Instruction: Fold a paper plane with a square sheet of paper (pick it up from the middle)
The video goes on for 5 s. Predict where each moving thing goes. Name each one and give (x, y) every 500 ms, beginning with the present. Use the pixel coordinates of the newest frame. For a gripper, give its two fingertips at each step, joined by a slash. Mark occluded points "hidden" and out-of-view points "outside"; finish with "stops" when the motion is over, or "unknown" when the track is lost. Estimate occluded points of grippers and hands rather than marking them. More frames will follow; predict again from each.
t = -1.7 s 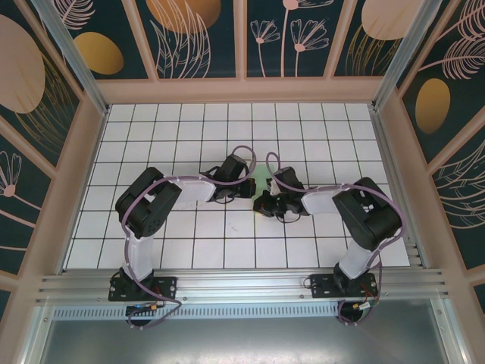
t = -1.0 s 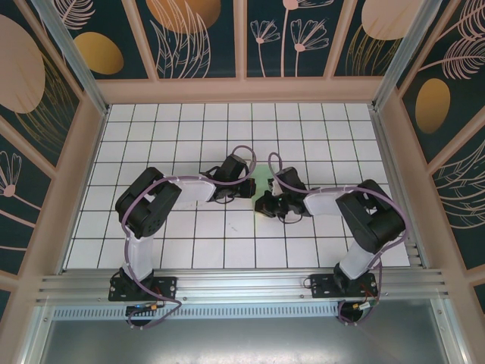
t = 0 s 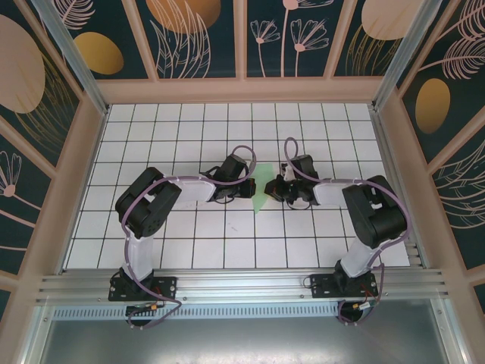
robot's right gripper: (264, 192)/(265, 192) (265, 190)/(266, 191) (267, 189)/(268, 190) (270, 179)/(275, 182) (271, 180)/(273, 181) (271, 181)/(276, 184) (272, 181)/(278, 184) (269, 181)/(275, 185) (271, 179)/(277, 183) (270, 184)/(275, 188) (271, 187)/(276, 192)

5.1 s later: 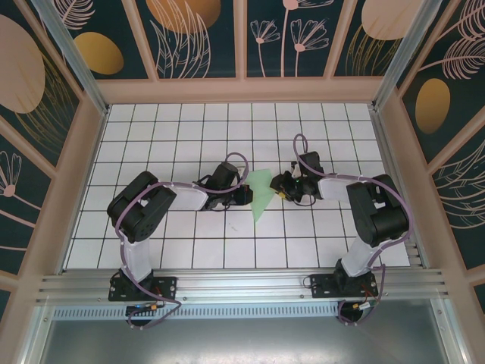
robot's left gripper: (252, 197)/(252, 197) (252, 197)/(252, 197) (252, 197)/(252, 197) (252, 197)/(252, 197) (250, 198)/(252, 198) (242, 187)/(251, 187) (256, 202)/(267, 205) (255, 204)/(263, 207) (253, 206)/(260, 208) stops

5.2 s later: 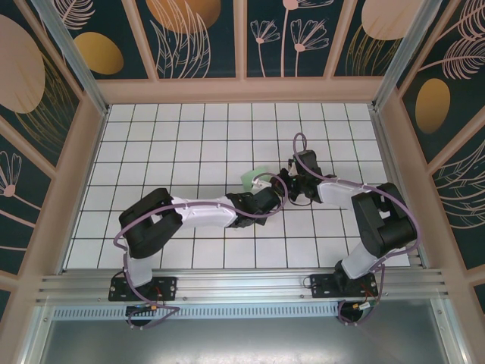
light green folded paper: (259, 190) (260, 189) (258, 192) (257, 194) (255, 194) (252, 194) stops
robot's left gripper: (251, 205)/(262, 209) (253, 206)/(258, 208) (255, 210)/(255, 210) (253, 212)/(254, 212) (251, 213)/(252, 213) (248, 213)/(249, 213) (246, 210)/(246, 210) stops
robot's right gripper: (268, 186)/(269, 186) (269, 187)/(269, 187) (265, 185)/(270, 189) (270, 183)/(273, 185) (269, 192)/(270, 193) (261, 192)/(262, 192) (261, 193)/(262, 194) (261, 193)/(262, 194) (261, 193)/(263, 194) (260, 187)/(262, 188) (247, 189)/(248, 189)

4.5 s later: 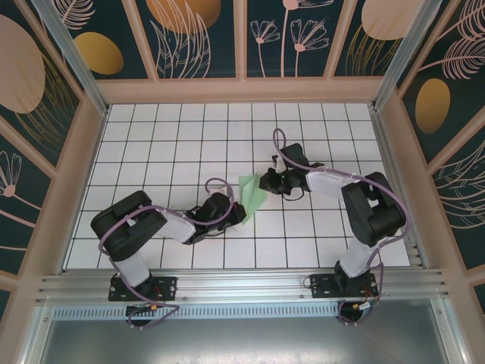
robot's left gripper: (244, 211)/(245, 211) (245, 211)/(245, 211) (244, 211)/(245, 211) (244, 211)/(245, 210) (238, 211)/(245, 208) (232, 204)/(234, 203) (245, 201)/(246, 200) (246, 207)/(247, 207) (249, 208)/(249, 208) (248, 207)/(249, 207) (252, 212)/(252, 212)
robot's right gripper: (260, 187)/(262, 188) (247, 189)/(248, 190) (244, 193)/(245, 193) stops

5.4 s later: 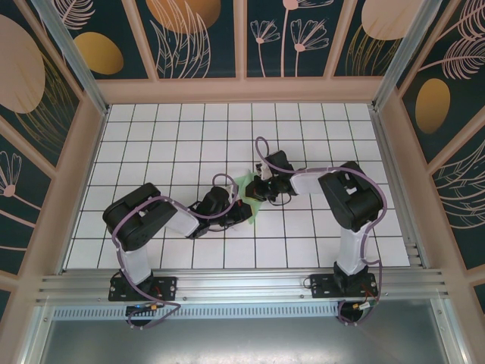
robot's left gripper: (253, 212)/(253, 212) (253, 212)/(254, 212) (245, 198)/(246, 198) (242, 187)/(243, 186) (243, 189)/(244, 188) stops
robot's right gripper: (245, 195)/(246, 196) (246, 191)/(247, 192) (247, 194)/(248, 194) (247, 194)/(248, 194) (247, 194)/(248, 194) (247, 194)/(248, 194) (246, 192)/(247, 192) (246, 206)/(247, 206) (251, 212)/(252, 212) (247, 213)/(249, 214) (250, 216)/(251, 217)

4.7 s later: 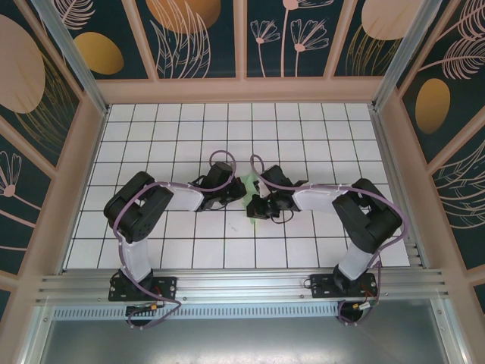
robot's right gripper: (248, 215)/(249, 215) (250, 216)/(251, 216) (253, 222)/(254, 222) (253, 221)/(254, 221) (251, 220)/(252, 220) (253, 214)/(254, 214) (252, 186)/(252, 186) (253, 189)/(254, 190) (251, 175)/(252, 175) (253, 180)/(253, 181) (254, 180)/(255, 181)

